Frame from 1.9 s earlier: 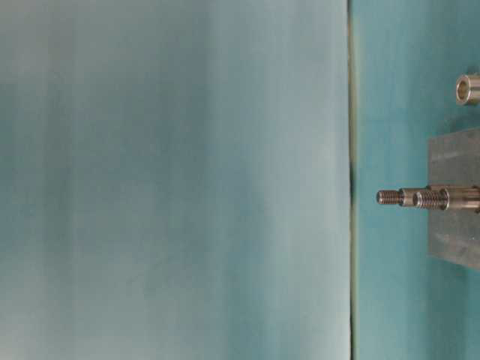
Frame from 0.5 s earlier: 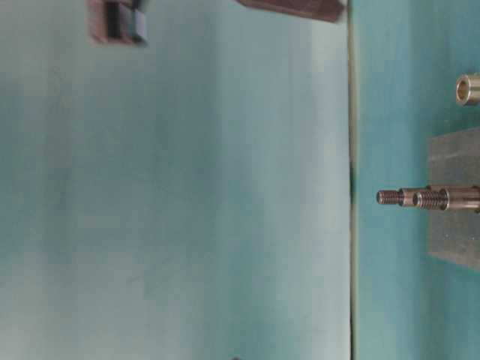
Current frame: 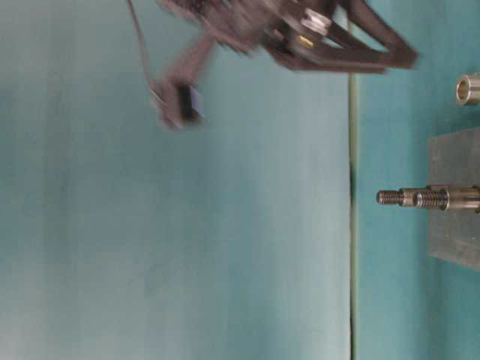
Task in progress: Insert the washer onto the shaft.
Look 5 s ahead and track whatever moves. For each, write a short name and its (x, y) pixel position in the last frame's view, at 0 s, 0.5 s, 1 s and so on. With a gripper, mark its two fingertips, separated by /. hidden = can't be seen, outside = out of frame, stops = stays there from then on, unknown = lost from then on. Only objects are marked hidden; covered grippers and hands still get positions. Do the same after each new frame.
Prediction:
metal ring washer: (469, 89) (469, 89) (469, 89) (471, 90) (442, 101) (380, 148) (369, 180) (371, 198) (381, 197) (415, 197) (423, 197)
robot's right gripper: (422, 66)/(386, 75) outside/(438, 95) outside/(448, 98) outside/(460, 97) (474, 95)/(455, 98) (378, 145)/(366, 144) (365, 201)/(353, 198) (374, 204)/(361, 201) (386, 202)/(373, 199) (413, 197)/(384, 192) (407, 185)/(380, 181)

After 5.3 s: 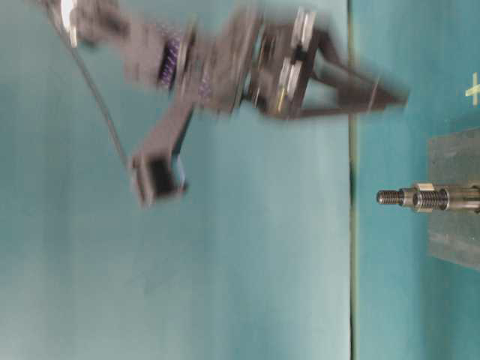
metal ring washer: hidden hidden hidden hidden hidden (385, 166) (398, 179) (419, 197) (431, 200) (443, 200) (454, 200)
robot's right gripper: (409, 101)/(380, 111) outside/(448, 91) outside outside outside (410, 127)/(394, 132) (410, 196)/(393, 198) (433, 201)/(414, 204) (445, 204)/(424, 207) (477, 194)/(429, 201) (462, 217)/(420, 218)

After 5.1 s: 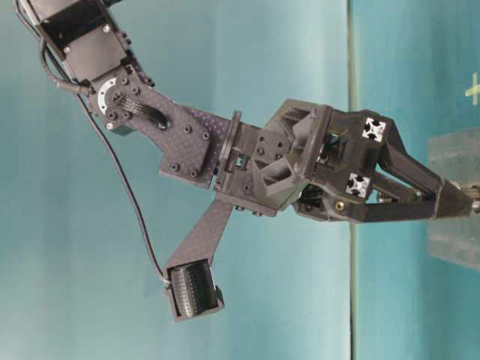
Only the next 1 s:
metal ring washer: (456, 200) (463, 200) (470, 200)
robot's right gripper: (464, 217)/(421, 218) (478, 197)/(431, 206) (331, 160)/(308, 170)

